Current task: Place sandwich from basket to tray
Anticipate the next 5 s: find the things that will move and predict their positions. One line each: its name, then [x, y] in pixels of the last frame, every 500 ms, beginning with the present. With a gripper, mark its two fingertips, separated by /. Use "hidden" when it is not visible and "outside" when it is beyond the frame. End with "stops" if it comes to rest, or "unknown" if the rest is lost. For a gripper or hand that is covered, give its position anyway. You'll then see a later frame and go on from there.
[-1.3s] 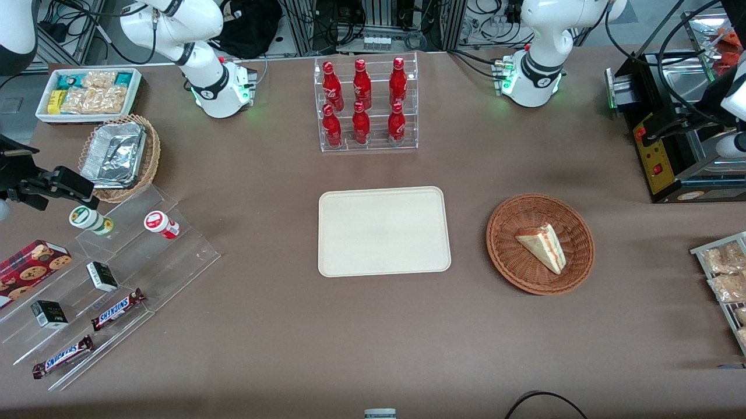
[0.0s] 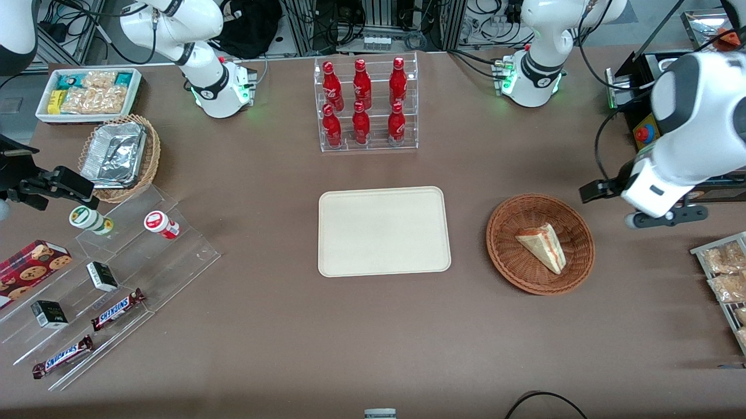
wedge sandwich: [543, 247] [543, 247] [543, 247] [543, 247] [543, 247] [532, 245] [507, 243] [459, 239] [406, 235] [396, 233] [385, 230]
gripper: [584, 200]/[623, 194] [553, 223]/[583, 207] [538, 237]/[561, 217] [533, 241]/[556, 222] [533, 244]/[554, 228] [547, 244]/[553, 239] [535, 234]/[540, 231] [450, 214]/[455, 212] [392, 213]/[397, 213] [384, 216]/[389, 216] [375, 217]/[390, 217]

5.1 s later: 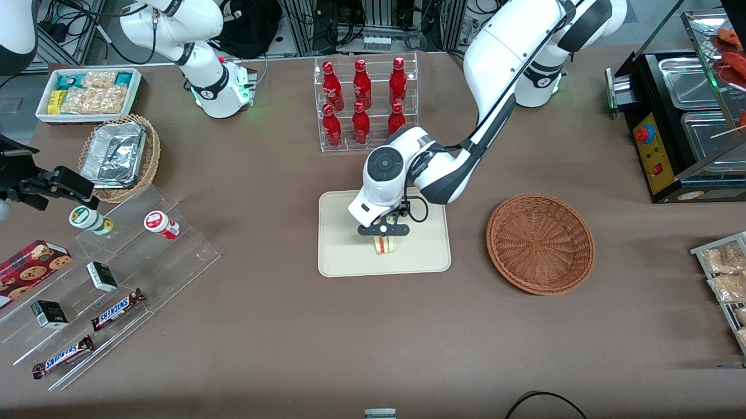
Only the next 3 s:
gripper: [372, 218]/[393, 217] [369, 214]/[404, 211] [449, 193]/[488, 176] [552, 162]/[596, 145] [600, 135]/[647, 123] [615, 134]/[664, 127] [626, 146]/[679, 141]

